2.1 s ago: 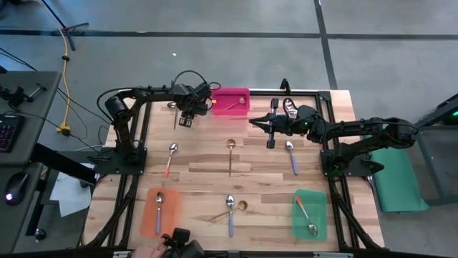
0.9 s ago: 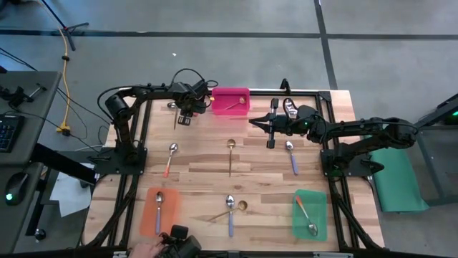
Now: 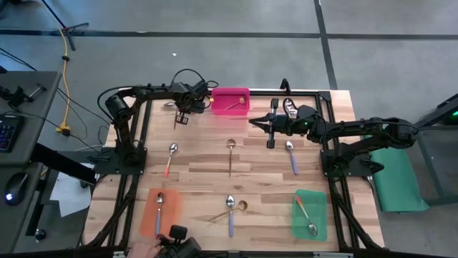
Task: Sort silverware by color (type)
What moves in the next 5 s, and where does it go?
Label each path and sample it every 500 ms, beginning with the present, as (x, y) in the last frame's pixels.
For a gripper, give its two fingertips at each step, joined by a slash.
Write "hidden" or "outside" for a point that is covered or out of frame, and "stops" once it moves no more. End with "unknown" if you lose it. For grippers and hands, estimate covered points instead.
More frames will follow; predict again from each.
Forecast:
red-handled silver spoon: (182, 106) hidden hidden hidden hidden hidden (195, 139) (194, 139) (190, 147) (175, 176) hidden
robot's left gripper: (186, 108)/(186, 108) (192, 113)/(192, 113) (201, 130)/(201, 130) (202, 143)/(202, 143) (198, 133)/(197, 137) (197, 134)/(196, 138) (196, 133)/(195, 138) (193, 136)/(192, 141) (188, 143)/(188, 143) (176, 172)/(176, 173) (153, 194)/(153, 194)

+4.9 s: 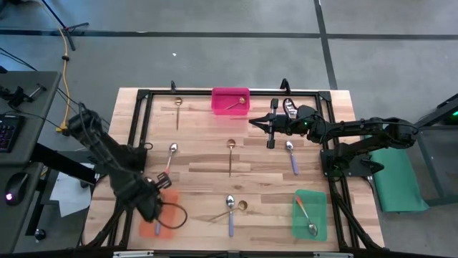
red-handled silver spoon: hidden (156, 207) (160, 213) (161, 214) hidden (212, 141) (217, 136) (221, 134) (223, 134) (227, 138) (231, 147)
robot's left gripper: (154, 192)/(154, 192) (158, 204)/(158, 204) (161, 213)/(160, 213) (160, 207)/(160, 207) (175, 191)/(175, 191) (202, 159)/(202, 159) (219, 135)/(219, 135) (222, 135)/(222, 135) stops
robot's right gripper: (249, 121)/(249, 121) (249, 123)/(249, 123) (248, 128)/(248, 128) (248, 129)/(248, 129) (248, 127)/(248, 127) (247, 124)/(247, 124) (229, 135)/(231, 126) (215, 133)/(218, 123) (215, 131)/(215, 130) (233, 131)/(233, 131) (245, 143)/(245, 143)

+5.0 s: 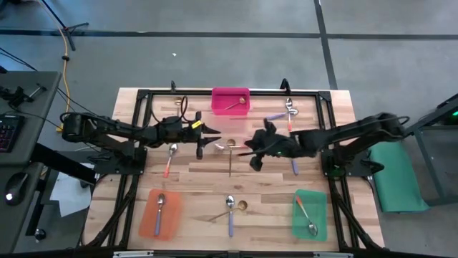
red-handled silver spoon: (231, 147) (232, 146) (232, 146) (232, 146) (233, 145) (240, 151) (253, 166) (260, 172) (262, 173) (262, 173) (268, 176)
robot's left gripper: (221, 134)/(221, 138) (210, 141)/(210, 142) stops
robot's right gripper: (245, 143)/(245, 143) (237, 146)/(239, 140) (234, 149)/(236, 144) (237, 149)/(238, 146) (239, 147)/(239, 147) (245, 152)/(245, 152) (261, 171)/(261, 171) (264, 176)/(265, 175) (257, 169)/(260, 165) (257, 171)/(259, 168) (262, 172)/(262, 171)

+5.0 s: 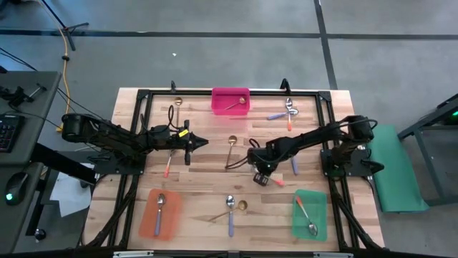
red-handled silver spoon: (268, 176) (266, 178) (271, 180) (277, 183) (280, 184) (280, 183) (276, 189) (293, 206) (300, 210) (306, 214) (311, 216)
robot's right gripper: (262, 172)/(262, 171) (266, 175)/(266, 175) (282, 184)/(282, 184) (277, 181)/(281, 179) (277, 178)/(280, 176) (277, 179)/(277, 179) (268, 181)/(268, 181) (296, 204)/(296, 204) (305, 206)/(305, 206) (307, 207)/(307, 207) (308, 206)/(310, 204)

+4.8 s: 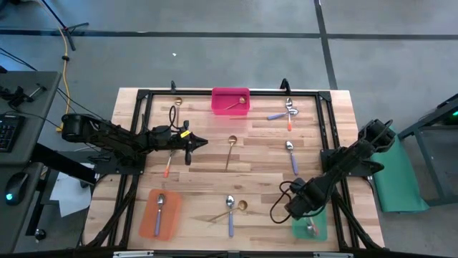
purple-handled silver spoon: (283, 115) (283, 115) (283, 115) (283, 115) (283, 115) (284, 115) (284, 115) (285, 116) (282, 114) (268, 124) (260, 131)
robot's right gripper: (308, 206)/(310, 204) (294, 195)/(295, 194) (248, 179)/(248, 179) (243, 132)/(243, 132) (273, 110)/(273, 110) (286, 117)/(287, 113) (287, 119)/(288, 113) (287, 118)/(288, 115) (286, 117)/(286, 116) (269, 114)/(269, 114) (268, 126)/(268, 124)

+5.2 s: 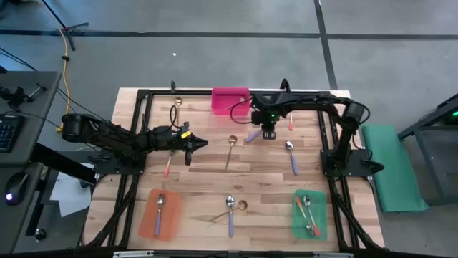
purple-handled silver spoon: (260, 132) (258, 131) (258, 130) (258, 130) (257, 131) (254, 132) (250, 132) (241, 131) (233, 134) hidden hidden
robot's left gripper: (208, 143)/(208, 143) (208, 143)/(208, 144) (208, 143)/(208, 144) (208, 143)/(208, 144) (208, 143)/(208, 144) (205, 145)/(206, 147) (205, 143)/(206, 147) (204, 139)/(206, 142) (211, 134)/(213, 138) stops
robot's right gripper: (264, 129)/(264, 125) (262, 133)/(261, 130) (260, 134)/(261, 130) (256, 134)/(257, 129) (257, 134)/(257, 133) (249, 137)/(249, 137) (247, 135)/(247, 134) (240, 128)/(240, 128) (230, 138)/(230, 138) (226, 140)/(226, 140) (225, 141)/(225, 141)

